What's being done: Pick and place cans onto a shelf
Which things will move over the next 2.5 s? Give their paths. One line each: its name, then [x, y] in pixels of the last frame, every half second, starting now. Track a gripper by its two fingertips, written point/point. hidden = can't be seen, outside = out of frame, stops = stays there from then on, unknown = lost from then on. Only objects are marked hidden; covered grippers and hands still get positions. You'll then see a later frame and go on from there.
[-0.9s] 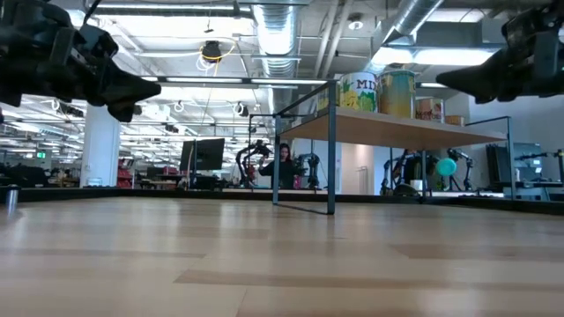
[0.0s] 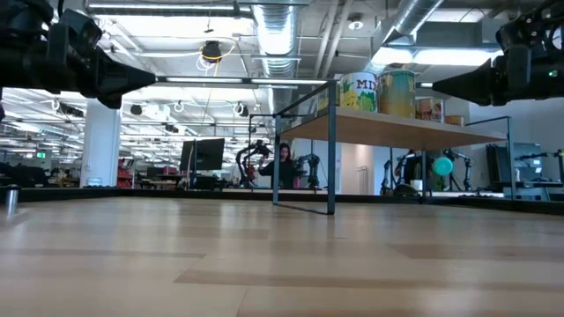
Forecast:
robot's left gripper: [154, 82]/[154, 82] [155, 81]/[155, 81] [145, 133]/[145, 133] [143, 131]/[143, 131] [146, 81]/[146, 81] [146, 79]/[146, 79]

